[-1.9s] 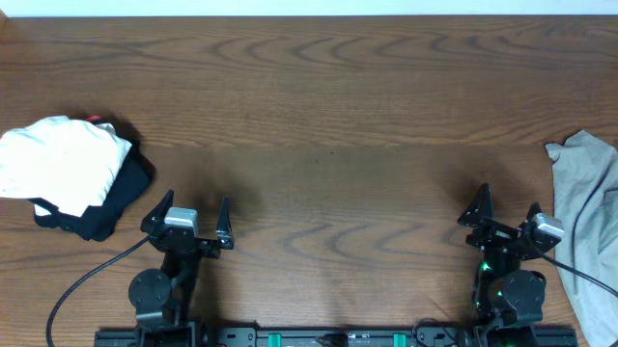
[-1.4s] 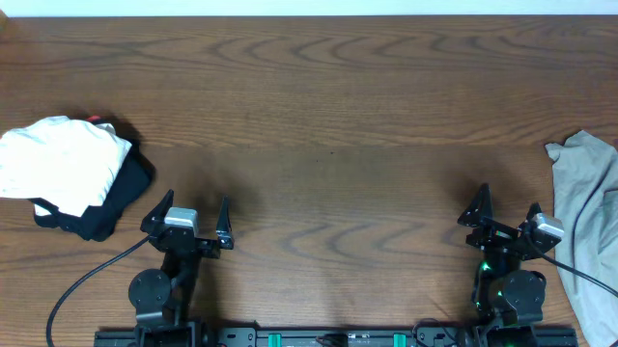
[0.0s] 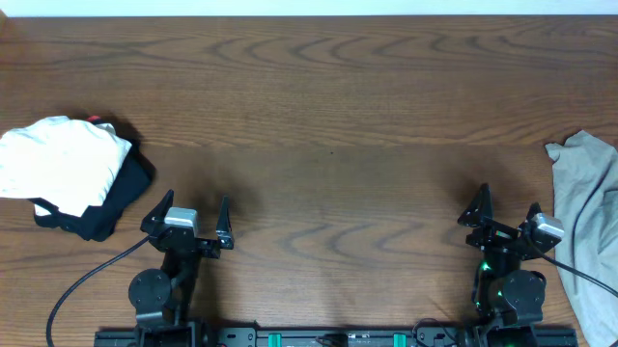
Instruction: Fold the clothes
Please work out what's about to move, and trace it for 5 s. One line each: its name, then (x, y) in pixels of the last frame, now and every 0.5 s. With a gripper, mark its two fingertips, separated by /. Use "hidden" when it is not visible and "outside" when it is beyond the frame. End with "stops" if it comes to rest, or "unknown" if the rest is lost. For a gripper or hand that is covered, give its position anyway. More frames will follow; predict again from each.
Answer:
khaki shorts: (593, 227) (593, 227) (593, 227) (593, 227) (593, 227) (593, 227) (593, 227) (588, 222) (564, 193) (541, 164) (452, 135)
robot's left gripper: (175, 192)/(227, 199) (176, 193)/(226, 198) (188, 195)/(234, 200) (208, 202)/(249, 203) (217, 220)/(255, 215) (209, 195)/(250, 193) (211, 207)/(252, 203) stops
robot's right gripper: (486, 186)/(532, 205) (470, 187)/(517, 199) (467, 195)/(515, 207) (460, 194)/(511, 207) (456, 186)/(502, 198) (541, 155)/(580, 183) (548, 151)/(591, 170) (551, 160)/(591, 178) (560, 158)/(560, 158) (432, 64)/(433, 64) (361, 105)/(408, 88)

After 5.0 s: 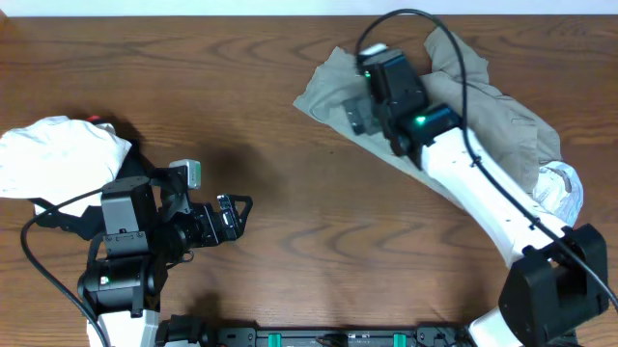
khaki shorts: (452, 135) (452, 135) (452, 135) (452, 135) (452, 133) (435, 135) (427, 137) (434, 137) (439, 137) stops
robot's left gripper: (211, 204)/(252, 201) (211, 204)/(252, 201) (211, 204)/(252, 201) (211, 204)/(252, 201) (212, 204)/(252, 200) (211, 198)/(251, 194) (211, 195)/(251, 191) (227, 197)/(264, 198) stops
robot's right gripper: (361, 105)/(408, 88) (504, 105)/(549, 125) (527, 131)/(559, 155) (511, 120)/(532, 134) (517, 115)/(517, 115) (413, 185)/(425, 181) (421, 201)/(443, 191) (407, 196)/(427, 190) (369, 223)/(394, 215) (381, 223)/(407, 216) (371, 223)/(395, 216)

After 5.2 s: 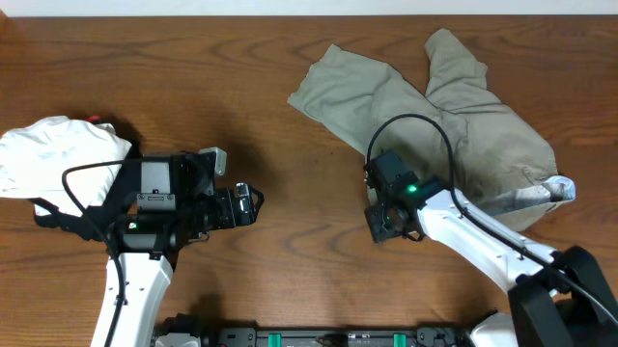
khaki shorts: (439, 137) (439, 138) (417, 145) (426, 169) (432, 176) (434, 178) (434, 179) (434, 179) (432, 177) (427, 166) (385, 183)
robot's left gripper: (226, 200)/(264, 198) (227, 200)/(263, 197) (243, 156)/(275, 161) (285, 138)/(312, 140) (298, 107)/(331, 101) (322, 101)/(355, 93) (331, 102)/(365, 103) (335, 106)/(369, 114) (343, 110)/(356, 114) (322, 63)/(323, 63) (228, 80)/(229, 80)
robot's right gripper: (374, 227)/(397, 220) (391, 227)/(391, 227) (416, 209)/(416, 209) (479, 244)/(479, 244) (507, 245)/(507, 245) (498, 236)/(498, 236) (488, 233)/(488, 233) (482, 230)/(482, 230) (482, 229)/(482, 229) (474, 207)/(474, 207) (523, 173)/(523, 173)

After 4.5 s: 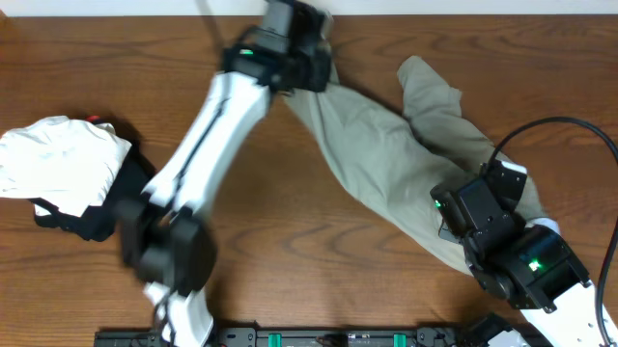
khaki shorts: (427, 166) (385, 183) (354, 190) (362, 149) (363, 73) (353, 88) (358, 136) (363, 153) (361, 162) stops
robot's left gripper: (322, 63)/(323, 63) (228, 80)/(229, 80) (169, 119)/(171, 119) (227, 40)/(228, 41) outside (221, 62)/(222, 62) (247, 174)/(248, 174) (239, 198)/(252, 197) (227, 201)/(260, 197) (232, 177)/(264, 174) (232, 195)/(264, 191)
robot's right gripper: (474, 207)/(474, 207) (523, 173)/(523, 173) (587, 172)/(588, 173) (499, 82)/(499, 82) outside (527, 94)/(527, 94) (498, 185)/(498, 185) (495, 200)/(500, 200) (494, 201)/(507, 202) (480, 193)/(480, 193) (442, 241)/(443, 241)

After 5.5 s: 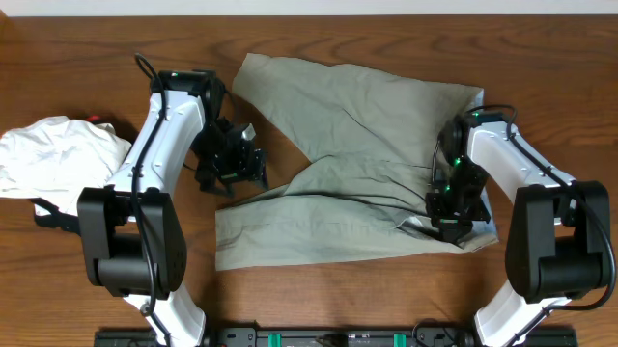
robot's left gripper: (236, 194)/(268, 189) (245, 202)/(277, 199) (253, 199)/(285, 198) (244, 197)/(278, 196) (228, 208)/(269, 203) (219, 215)/(259, 209) (240, 224)/(241, 224) (219, 259)/(238, 257) (216, 266)/(240, 266) (220, 244)/(246, 244) (219, 206)/(245, 199)
robot's right gripper: (441, 245)/(442, 245) (439, 251)/(439, 251) (427, 266)/(427, 266) (425, 267)/(425, 267) (424, 266)/(424, 266) (422, 265)/(422, 265) stops

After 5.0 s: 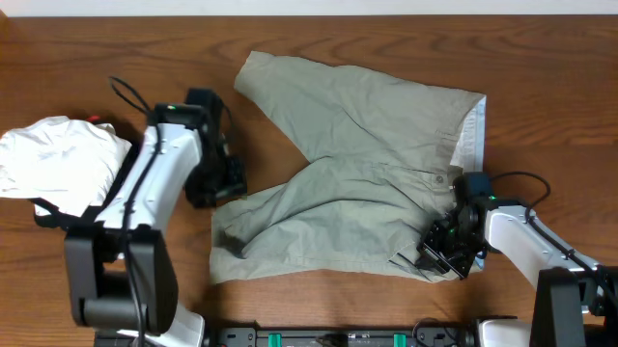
khaki shorts: (363, 173) (362, 174) (361, 175) (360, 175) (360, 175) (360, 175) (360, 175) (360, 175) (356, 174) (351, 172) (347, 172)
robot's left gripper: (219, 206)/(245, 199) (237, 297)/(262, 294) (237, 260)/(259, 257) (225, 235)/(251, 228) (218, 220)/(244, 213) (216, 218)/(242, 212) (216, 220)/(241, 213) (220, 215)/(240, 209) (231, 209)/(231, 208) (211, 198)/(212, 198) (217, 195)/(218, 194)

